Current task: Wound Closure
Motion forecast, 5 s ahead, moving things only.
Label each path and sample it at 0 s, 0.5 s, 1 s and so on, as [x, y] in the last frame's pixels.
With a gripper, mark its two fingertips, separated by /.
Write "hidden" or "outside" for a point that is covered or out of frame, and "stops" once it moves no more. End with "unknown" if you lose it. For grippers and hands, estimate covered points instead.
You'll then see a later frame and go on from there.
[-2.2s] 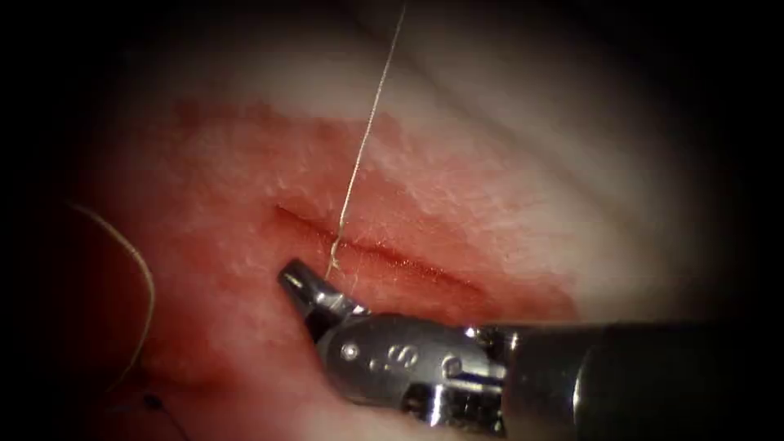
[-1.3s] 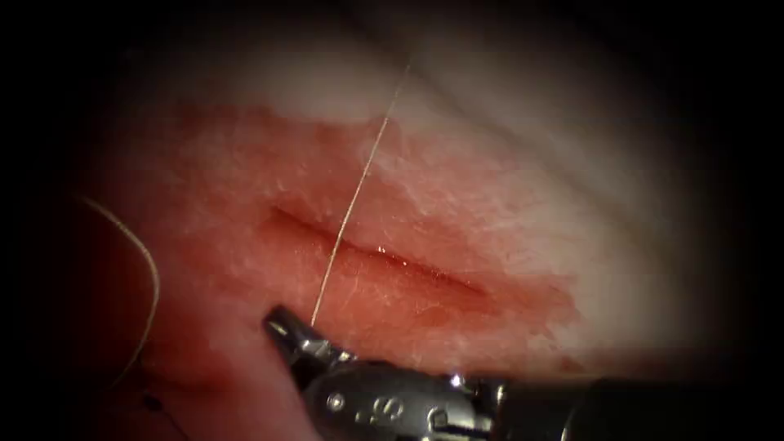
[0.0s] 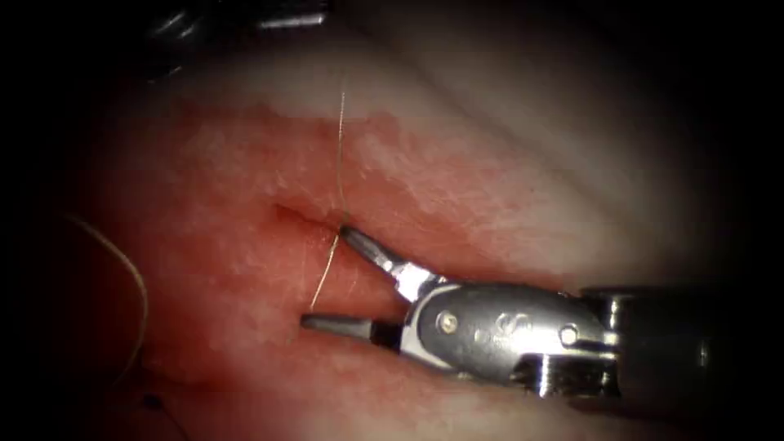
pale yellow suture thread: [338, 229] [245, 202] [249, 224] [271, 194] [280, 191] [286, 194] [286, 195] [266, 189] [262, 185] [255, 190] [248, 195]
left gripper: [327, 6]/[326, 18] [278, 113]/[277, 129] [294, 228]/[295, 243] [273, 173]/[275, 186] [270, 163]/[272, 175] [272, 166]/[274, 174] [284, 157]/[285, 165] [303, 153]/[305, 161] [305, 163]/[306, 173] [297, 176]/[298, 185] [289, 188]/[290, 198]
right gripper: [343, 230]/[303, 321] [296, 181]/[282, 227] [239, 127]/[235, 138] [232, 103]/[229, 114] [242, 109]/[240, 121] [256, 122]/[255, 136] [273, 157]/[271, 169] [293, 211]/[305, 231] [304, 245]/[344, 290] [295, 276]/[323, 307] [287, 306]/[303, 324]

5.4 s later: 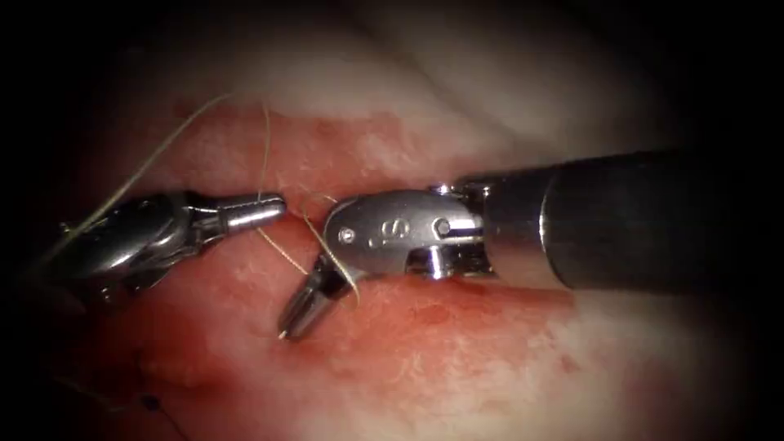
pale yellow suture thread: [243, 198] [242, 302] [259, 315] [282, 305] [272, 301] [282, 306] [285, 302] [287, 304] [288, 301] [294, 282] [311, 298]
left gripper: [283, 198]/[284, 208] [245, 313]/[246, 326] outside outside outside outside outside outside outside outside [167, 350]/[167, 366]
right gripper: [279, 331]/[287, 338] [314, 250]/[321, 261] [336, 221]/[343, 232] [354, 206]/[361, 217] [356, 197]/[363, 206] [347, 197]/[353, 208] [349, 182]/[355, 193] [348, 185]/[354, 196] [361, 176]/[365, 187] [350, 159]/[376, 230] [389, 145]/[406, 222]

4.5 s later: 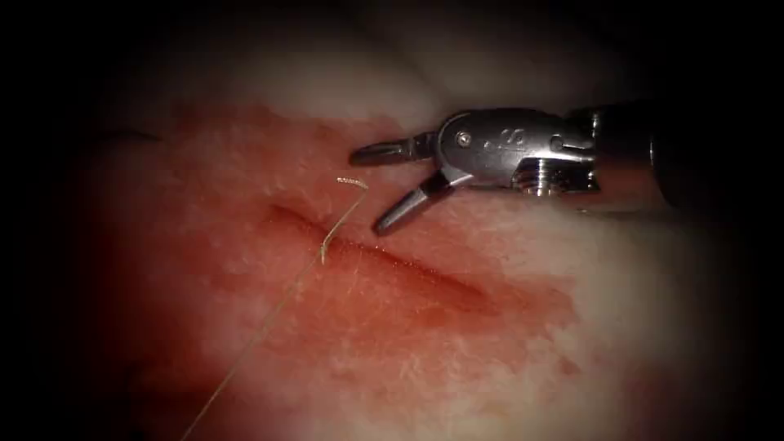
pale yellow suture thread: [294, 282] [311, 298] [283, 275] [227, 227] [258, 239] [292, 250] [310, 238] [324, 248] [338, 258] stops
left gripper: outside [167, 350]/[167, 366] [221, 250]/[222, 266] [312, 82]/[314, 98] [331, 109]/[331, 121] [326, 146]/[326, 157] [299, 196]/[299, 209] [317, 214]/[317, 228] [334, 232]/[334, 246] [334, 234]/[334, 249] [330, 236]/[331, 250]
right gripper: [350, 159]/[376, 230] [389, 145]/[406, 222] [337, 170]/[346, 234] [225, 220]/[225, 257] [228, 249]/[227, 265] [295, 173]/[292, 192] [359, 116]/[343, 157] [355, 118]/[328, 166] [352, 120]/[314, 175] [336, 145]/[299, 194] [344, 156]/[314, 201]

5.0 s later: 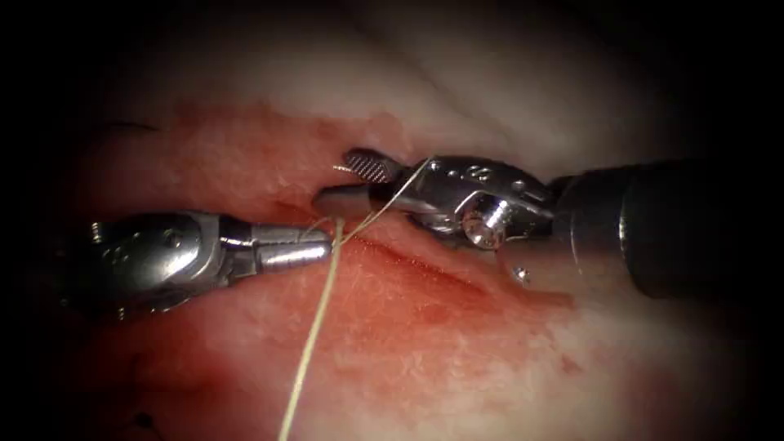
pale yellow suture thread: [336, 257] [335, 258] [332, 261] [272, 240] [255, 196] [235, 235] [229, 248] [240, 256] [249, 258] stops
left gripper: [330, 236]/[331, 250] [328, 237]/[329, 251] [326, 238]/[327, 254] [270, 154]/[270, 165] [316, 6]/[317, 16] outside outside outside outside outside outside
right gripper: [344, 156]/[314, 201] [347, 160]/[324, 194] [333, 175]/[330, 186] [350, 185]/[345, 200] [348, 200]/[342, 213] [334, 237]/[328, 251] [330, 250]/[323, 265] [317, 258]/[311, 273] [288, 265]/[282, 279] [289, 274]/[283, 288] [293, 284]/[287, 299]

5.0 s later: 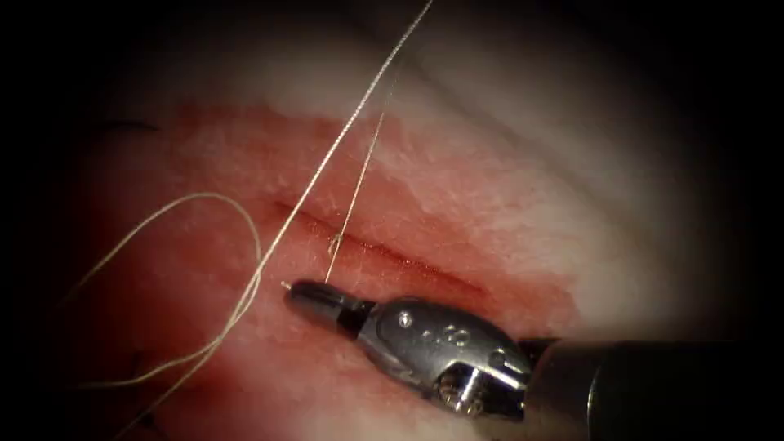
pale yellow suture thread: [255, 258] [254, 256] [258, 255] [252, 262] [228, 268] [216, 261] [208, 247] [210, 238] [268, 218] [343, 208] [320, 240]
right gripper: [293, 284]/[287, 299] [306, 271]/[267, 347] [368, 229]/[330, 309] [349, 143]/[307, 202] [328, 134]/[285, 192] [318, 127]/[276, 185] [304, 120]/[261, 176] [282, 161]/[263, 191] [276, 179]/[270, 194] [320, 165]/[311, 188] [406, 152]/[389, 192]

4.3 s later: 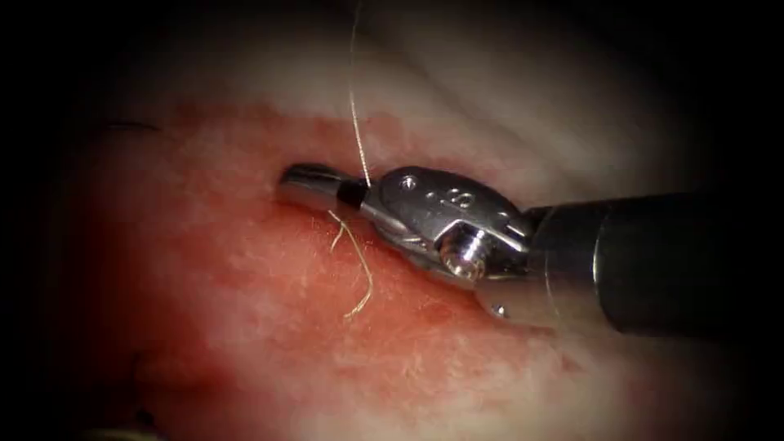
pale yellow suture thread: [353, 196] [329, 227] [306, 258] [302, 281] [326, 292] [351, 302] [377, 289] [393, 271] stops
left gripper: outside outside outside outside outside [374, 98]/[364, 167] [356, 174]/[339, 246] [350, 258]/[324, 329] [376, 279]/[350, 338] [394, 271]/[372, 321] [413, 279]/[399, 310]
right gripper: [285, 170]/[279, 186] [372, 158]/[358, 190] [458, 145]/[436, 195] [531, 153]/[507, 215] [585, 192]/[569, 258] [639, 231]/[631, 302] outside outside [639, 125]/[631, 228] [606, 137]/[597, 238] [600, 151]/[590, 247]

